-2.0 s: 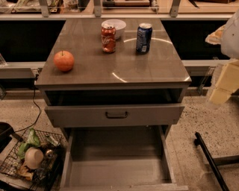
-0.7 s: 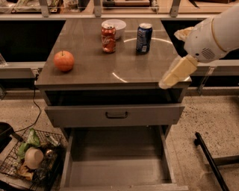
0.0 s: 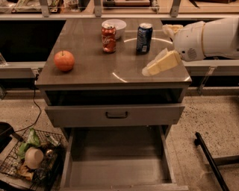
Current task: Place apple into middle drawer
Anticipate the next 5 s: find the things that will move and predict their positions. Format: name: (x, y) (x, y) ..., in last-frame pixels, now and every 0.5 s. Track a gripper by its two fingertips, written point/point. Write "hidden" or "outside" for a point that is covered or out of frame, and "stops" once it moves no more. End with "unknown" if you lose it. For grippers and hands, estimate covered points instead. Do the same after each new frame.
white gripper with yellow fingers: (144, 73)/(163, 27) (140, 73)/(159, 27) (136, 74)/(154, 28) (121, 74)/(137, 31) (106, 74)/(119, 35) (94, 73)/(106, 37) (86, 72)/(100, 39) (80, 71)/(94, 40) (74, 72)/(87, 41) (71, 75)/(83, 45) (67, 77)/(79, 47)

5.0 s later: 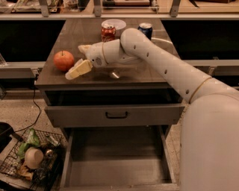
red apple: (64, 61) (64, 61) (62, 62) (60, 63) (58, 63) (57, 62) (58, 58) (57, 58) (66, 75) (83, 95) (108, 114)
white gripper with yellow fingers: (67, 77)/(79, 47) (60, 74)/(70, 48) (57, 72)/(65, 49) (54, 70)/(60, 52) (53, 69)/(58, 52) (52, 69)/(57, 51) (52, 65)/(58, 47) (51, 68)/(57, 46) (59, 86)/(65, 61) (76, 107)/(83, 81) (100, 124)/(109, 101)

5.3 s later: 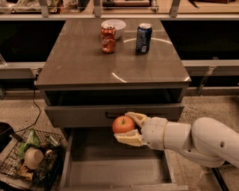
red apple: (124, 126) (132, 131) (135, 133) (124, 142) (113, 148) (103, 152) (95, 155) (91, 158) (88, 161) (86, 163) (86, 164)
white gripper with yellow fingers: (115, 135)/(126, 114) (124, 138)/(135, 120) (126, 140)/(138, 122) (116, 150)/(127, 132) (107, 156)/(115, 138) (97, 160)/(104, 142) (90, 164)/(95, 145) (86, 167)/(90, 149) (84, 170)/(88, 151) (82, 172)/(86, 154) (82, 173)/(85, 154)

